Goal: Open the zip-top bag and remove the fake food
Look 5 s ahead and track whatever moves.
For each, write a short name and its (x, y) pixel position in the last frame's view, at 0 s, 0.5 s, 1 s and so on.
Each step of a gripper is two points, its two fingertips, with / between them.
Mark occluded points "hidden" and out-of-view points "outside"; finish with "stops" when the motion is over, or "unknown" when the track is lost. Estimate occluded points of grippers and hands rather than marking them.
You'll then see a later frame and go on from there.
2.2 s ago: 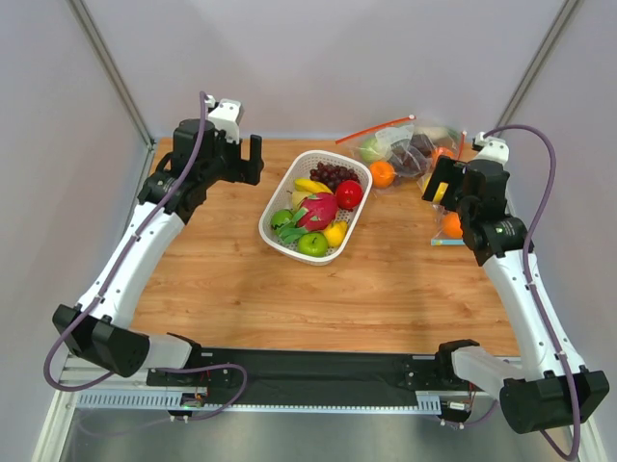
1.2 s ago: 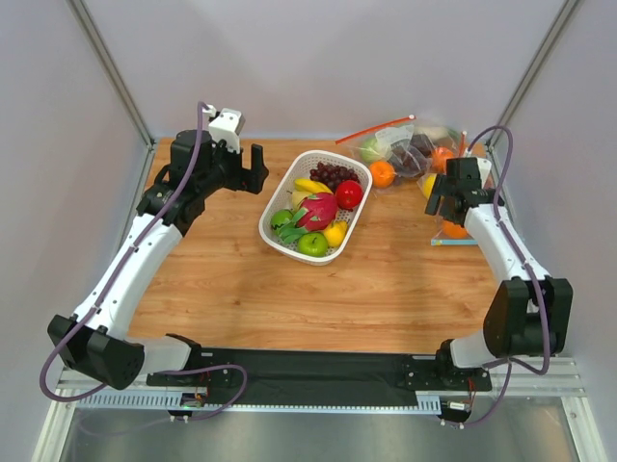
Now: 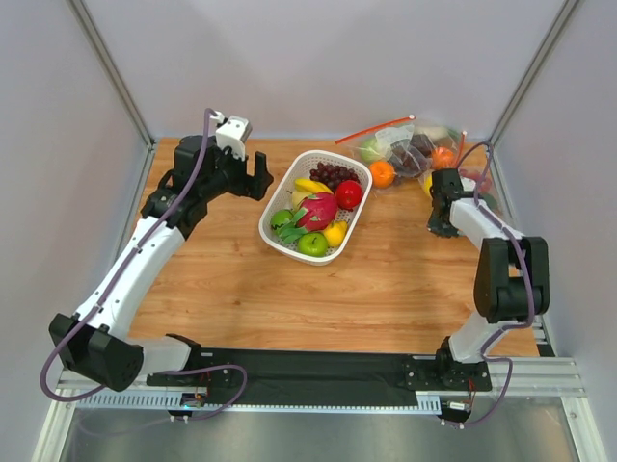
clear zip-top bag with blue zipper: (461, 200) (432, 215) (398, 234) (364, 253) (362, 262) (354, 273) (338, 281) (338, 290) (334, 291) (327, 294) (326, 301)
fake orange: hidden hidden hidden (383, 244) (382, 252) (375, 265) (360, 274) (359, 284) (354, 291) (349, 291) (349, 294)
bunch of pink-red fake grapes: hidden hidden hidden hidden hidden (345, 293) (329, 300) (325, 312) (318, 311) (315, 317) (314, 323)
robot's left gripper: (245, 167)/(273, 178) (281, 177)/(303, 201) (331, 216)/(344, 247) (367, 223)/(378, 257) (387, 245)/(387, 245) (367, 255)/(367, 255) (350, 261)/(350, 261) (351, 269)/(351, 269) (346, 280)/(346, 280) (329, 277)/(334, 293) (342, 272)/(344, 280)
robot's right gripper: (442, 234)/(442, 234) (416, 217)/(417, 217) (397, 229)/(397, 229) (384, 235)/(384, 235) (380, 236)/(380, 236) (383, 229)/(402, 219) (362, 261)/(373, 245) (353, 253)/(366, 238) (343, 256)/(345, 252) (344, 261)/(344, 261) (338, 270)/(338, 270)

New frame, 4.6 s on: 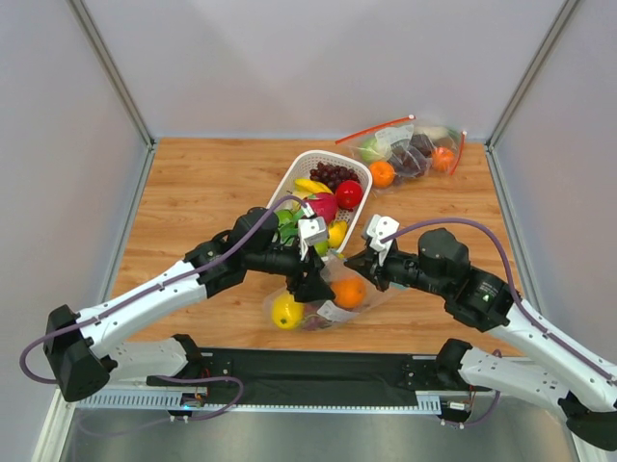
clear zip-top bag with blue zipper: (326, 295) (326, 302) (326, 305) (326, 307) (326, 310) (326, 312) (322, 307) (315, 295) (308, 284) (292, 275) (286, 274)
fake orange: (348, 291) (349, 294) (349, 298) (349, 301) (349, 303) (350, 306) (343, 302) (331, 292) (319, 282) (298, 273) (292, 272)
bunch of pink-red fake grapes: (314, 320) (314, 324) (313, 326) (312, 327) (311, 328) (311, 329) (308, 324) (304, 313) (300, 303) (285, 296) (280, 295)
robot's left gripper: (331, 274)/(336, 296) (342, 276)/(342, 276) (341, 278)/(341, 278) (339, 288)/(339, 288) (337, 291)/(337, 291) (336, 293)/(336, 293) (330, 281)/(330, 281) (312, 263)/(312, 263) (287, 249)/(287, 249) (261, 243)/(261, 243) (252, 243)/(252, 243)
robot's right gripper: (344, 262)/(344, 262) (338, 269)/(338, 269) (339, 267)/(339, 267) (331, 273)/(334, 260) (329, 280)/(329, 275) (327, 281)/(327, 278) (329, 276)/(329, 276) (332, 273)/(332, 273) stops

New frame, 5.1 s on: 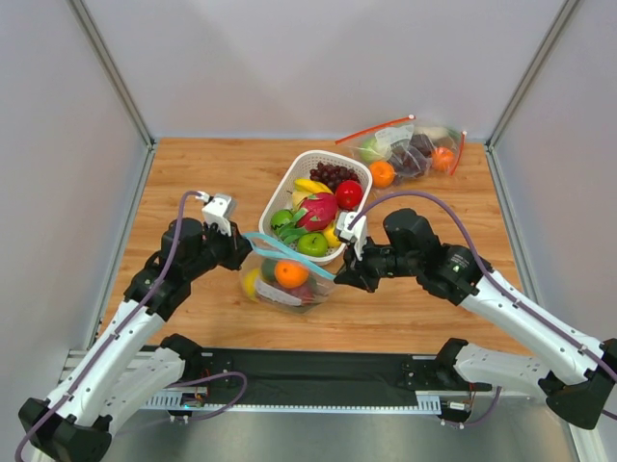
clear zip-top bag with blue zipper: (285, 274) (300, 291) (302, 293) (302, 293) (302, 291) (302, 289) (296, 285) (297, 286) (297, 288) (278, 287) (278, 301)
fake orange: (291, 272) (305, 295) (308, 297) (308, 297) (310, 295) (310, 292) (307, 288) (305, 290) (303, 291) (286, 289) (294, 302)
bunch of pink-red fake grapes: (280, 295) (288, 301) (290, 302) (290, 302) (291, 301) (291, 299) (287, 299) (286, 300) (284, 302) (266, 302) (268, 309)
robot's left gripper: (254, 243)/(254, 243) (279, 264)/(279, 264) (282, 269)/(282, 269) (282, 269)/(282, 269) (282, 269)/(282, 269) (271, 254)/(276, 261) (237, 251)/(245, 253) (257, 268)/(268, 267) (272, 276)/(280, 276) (251, 267)/(251, 267) (279, 273)/(279, 273)
robot's right gripper: (335, 278)/(335, 278) (326, 279)/(335, 254) (304, 269)/(317, 244) (295, 272)/(306, 250) (288, 277)/(294, 264) (295, 266)/(295, 266) (294, 260)/(294, 260) (293, 260)/(293, 260) (294, 259)/(294, 259) (289, 254)/(289, 254) (308, 275)/(308, 275)

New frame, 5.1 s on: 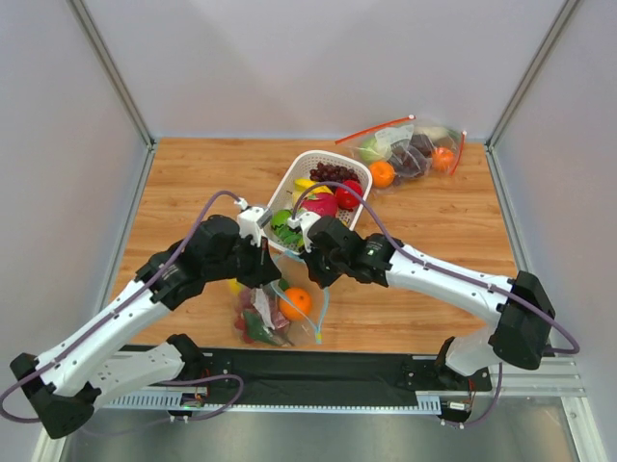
clear zip-top bag with blue zipper: (279, 302) (291, 302) (301, 302) (300, 303) (294, 303) (290, 304) (288, 301) (288, 293) stops
fake orange: (295, 303) (310, 299) (322, 296) (322, 297) (324, 301) (319, 298) (325, 285) (370, 247) (334, 171) (303, 177) (300, 176)
bunch of pink-red fake grapes: (269, 310) (283, 308) (293, 307) (293, 308) (288, 305) (285, 303) (282, 301) (280, 295) stops
robot's left gripper: (281, 274)/(281, 274) (291, 276)/(291, 276) (303, 279)/(303, 279) (305, 278)/(305, 278) (306, 278)/(306, 278) (305, 278)/(305, 278) (302, 273)/(302, 273) (294, 263)/(294, 263) stops
robot's right gripper: (311, 276)/(311, 276) (332, 272)/(337, 269) (317, 283)/(333, 267) (311, 291)/(328, 276) (306, 305)/(330, 288) (305, 306)/(323, 294) (315, 290)/(334, 277) (359, 247)/(380, 240) (319, 162)/(339, 154) (294, 177)/(312, 170) (293, 172)/(312, 166)

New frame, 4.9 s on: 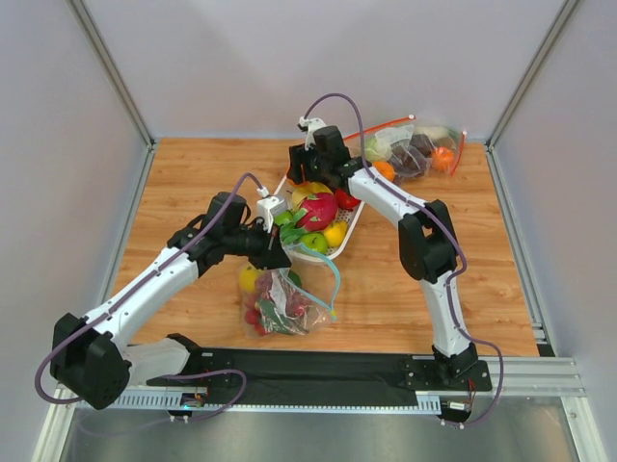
clear zip-top bag with blue zipper: (287, 292) (287, 292) (287, 292) (287, 292) (287, 292) (281, 297) (275, 301) (272, 300) stops
robot's right gripper: (293, 173)/(311, 168) (290, 170)/(316, 162) (301, 160)/(330, 151) (320, 189)/(346, 175) (304, 268)/(316, 257) (296, 288)/(308, 279) (282, 318)/(298, 299) (279, 307)/(289, 296) (290, 299)/(290, 299) (292, 295)/(293, 294) (272, 301)/(289, 285)

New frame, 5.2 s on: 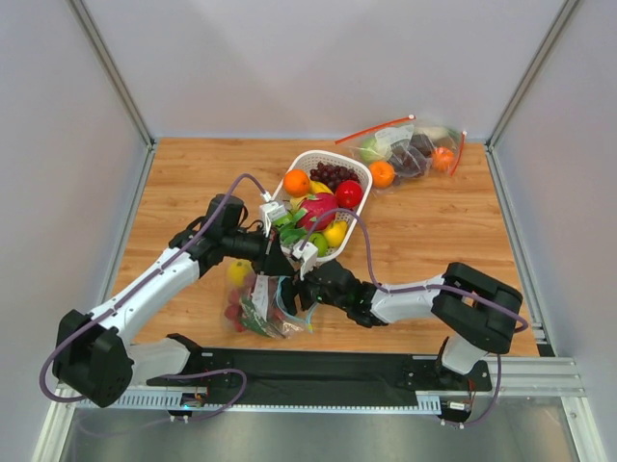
bunch of pink-red fake grapes: (268, 295) (270, 292) (281, 289) (297, 282) (308, 275) (313, 244) (336, 187) (326, 173) (321, 176) (325, 179) (326, 180)
robot's left gripper: (296, 273)/(296, 273) (296, 267)/(296, 267) (294, 269)/(294, 269) (290, 265)/(290, 265) (288, 266)/(288, 266) (286, 266)/(286, 266) (286, 266)/(286, 266) (285, 264)/(285, 264) stops
robot's right gripper: (271, 301)/(287, 285) (275, 292)/(277, 290) (294, 284)/(294, 284) (312, 281)/(313, 281) (322, 271)/(323, 271) (330, 239)/(331, 239) (347, 185)/(347, 185) (329, 167)/(329, 167) (327, 170)/(329, 170) (327, 171)/(346, 168) (328, 182)/(344, 172)

